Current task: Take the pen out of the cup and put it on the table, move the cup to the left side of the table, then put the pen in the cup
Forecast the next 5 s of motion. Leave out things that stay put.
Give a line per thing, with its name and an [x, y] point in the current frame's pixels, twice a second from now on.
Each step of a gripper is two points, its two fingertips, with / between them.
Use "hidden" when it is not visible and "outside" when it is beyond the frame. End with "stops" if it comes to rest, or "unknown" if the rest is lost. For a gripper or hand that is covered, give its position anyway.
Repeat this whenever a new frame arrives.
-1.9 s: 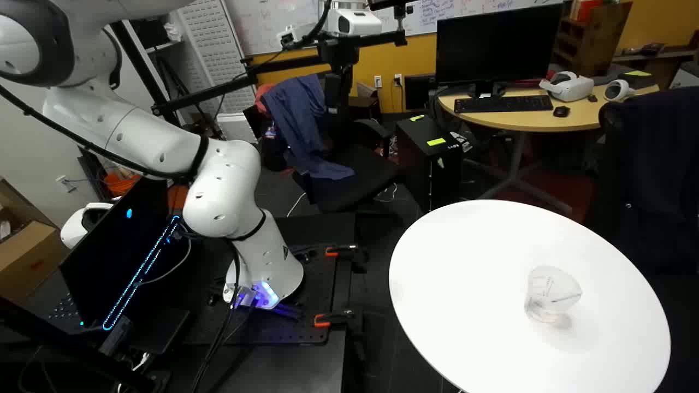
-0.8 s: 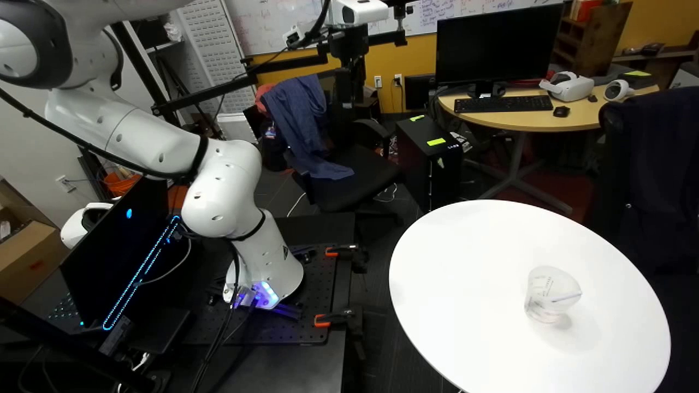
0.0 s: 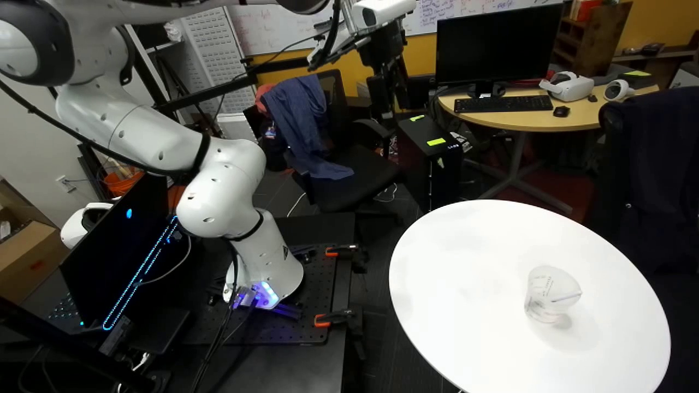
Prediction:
gripper: [397, 127]/[406, 108] [422, 148]/[433, 126] [448, 170]/[458, 144] [478, 199]/[486, 170] [491, 227]/[497, 196] [499, 236]/[507, 205] [504, 236]/[511, 205] [524, 248]/[526, 216] [545, 263]/[542, 231] [548, 274]/[547, 245] [550, 281]/[550, 255]

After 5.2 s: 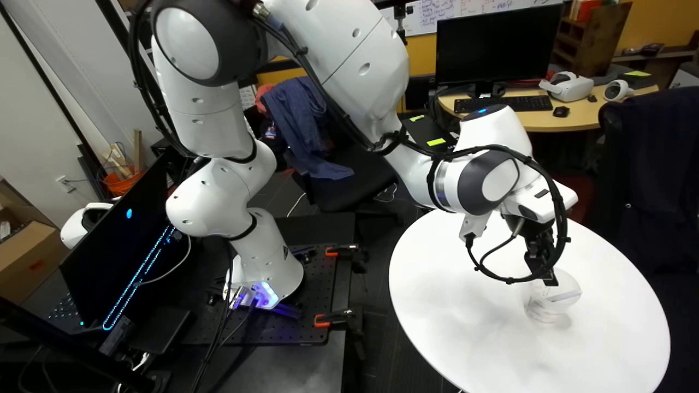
white pen with black cap: [556, 300] [556, 300] [556, 300] [556, 300] [556, 300] [556, 300] [557, 300] [559, 298] [561, 294] [562, 290] [561, 278]
gripper: [553, 282]/[552, 258] [558, 291]/[557, 266] [560, 293]/[559, 270] [562, 291]/[560, 270] [564, 294]/[563, 274] [565, 299]/[564, 279] [568, 300]/[567, 282] [572, 299]/[571, 288] [571, 293]/[572, 289] [575, 287]/[576, 283] [570, 275]/[571, 272]

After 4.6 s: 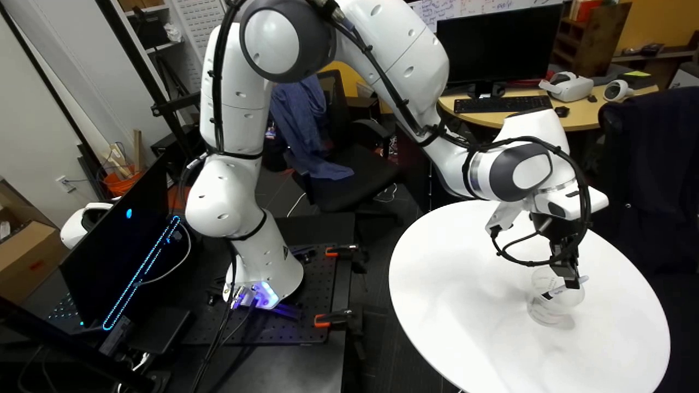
white pen with black cap: [562, 289] [560, 275] [554, 259] [547, 242] [537, 232] [522, 236] [506, 241] [505, 265] [507, 292] [508, 299] [508, 299]
gripper: [575, 286]/[575, 282] [571, 271]/[571, 267] [579, 243]/[579, 239] [571, 226]/[571, 222] [546, 220]/[545, 217] [526, 223]/[525, 220] [519, 233]/[518, 230] [519, 238]/[518, 233] [523, 242]/[518, 226] [529, 241]/[522, 221] [544, 251]/[531, 228]

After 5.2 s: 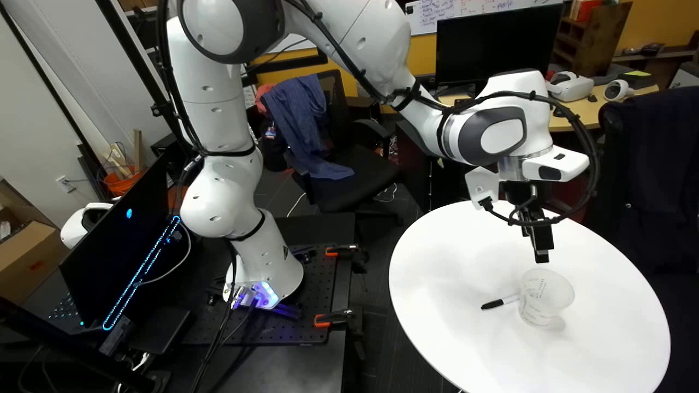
clear plastic measuring cup: [545, 297] [545, 297] [545, 297] [545, 297] [545, 297] [545, 296] [557, 300] [567, 298] [576, 272] [560, 238] [537, 215]
gripper: [543, 260]/[529, 236] [544, 279]/[527, 252] [548, 292]/[526, 263] [554, 296]/[527, 268] [559, 294]/[529, 268] [551, 287]/[536, 273] [549, 283]/[547, 281] [555, 282]/[554, 281] [568, 256]/[567, 255] [554, 220]/[553, 219] [528, 197]/[528, 196]

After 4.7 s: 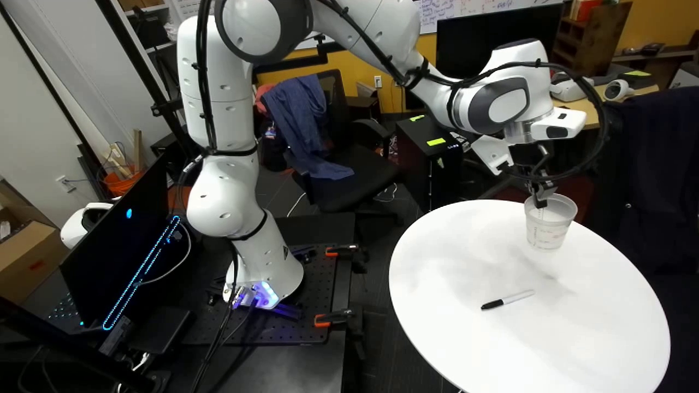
clear plastic measuring cup: [549, 221] [526, 211] [503, 202] [489, 205] [484, 212] stops
gripper: [542, 206]/[541, 205] [517, 192]/[516, 192] [498, 189]/[497, 189] [483, 192]/[482, 192] [479, 201]/[476, 199] [485, 204]/[474, 194] [492, 196]/[478, 183] [507, 193]/[495, 178] [527, 216]/[516, 195] [548, 244]/[526, 218] [548, 264]/[519, 235]

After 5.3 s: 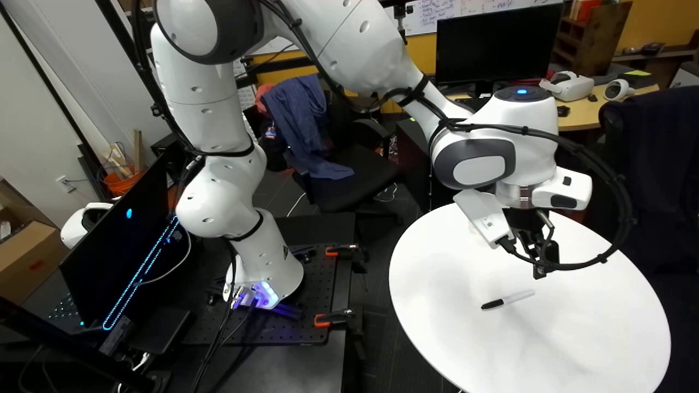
gripper: [541, 275]/[513, 245] [535, 290]/[508, 260] [530, 302]/[504, 271] [530, 303]/[504, 272] [526, 305]/[501, 275] [525, 308]/[500, 278] [523, 311]/[497, 282] [521, 312]/[499, 286] [520, 309]/[506, 293] [517, 301]/[513, 297] [522, 299]/[519, 295]

